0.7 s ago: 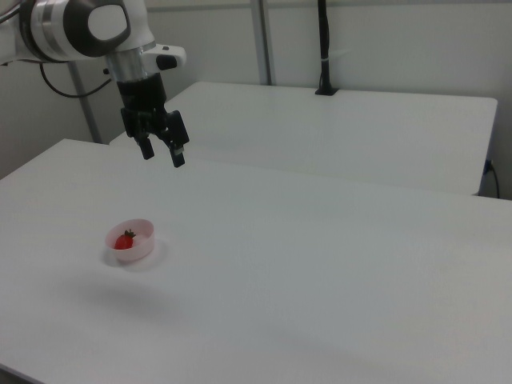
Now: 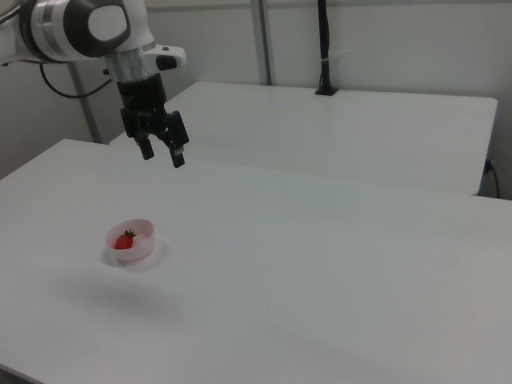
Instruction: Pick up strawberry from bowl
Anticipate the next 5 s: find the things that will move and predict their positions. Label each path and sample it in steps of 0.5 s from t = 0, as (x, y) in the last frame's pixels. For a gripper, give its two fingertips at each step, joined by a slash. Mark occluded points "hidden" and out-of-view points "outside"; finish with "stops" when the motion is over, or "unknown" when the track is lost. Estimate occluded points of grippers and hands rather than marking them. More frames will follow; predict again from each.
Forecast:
red strawberry: (124, 242) (124, 242) (124, 242) (124, 242) (124, 242) (133, 238) (148, 233) (162, 228) (187, 234) (217, 246) (238, 254)
black robot gripper: (149, 158)/(178, 166) (131, 169)/(162, 174) (117, 183)/(148, 187) (115, 208)/(143, 211) (113, 233)/(137, 235) (123, 238)/(144, 240) (139, 234)/(158, 236) (155, 231)/(171, 232) (173, 231)/(195, 231) (192, 232)/(222, 232) (206, 233)/(241, 232)

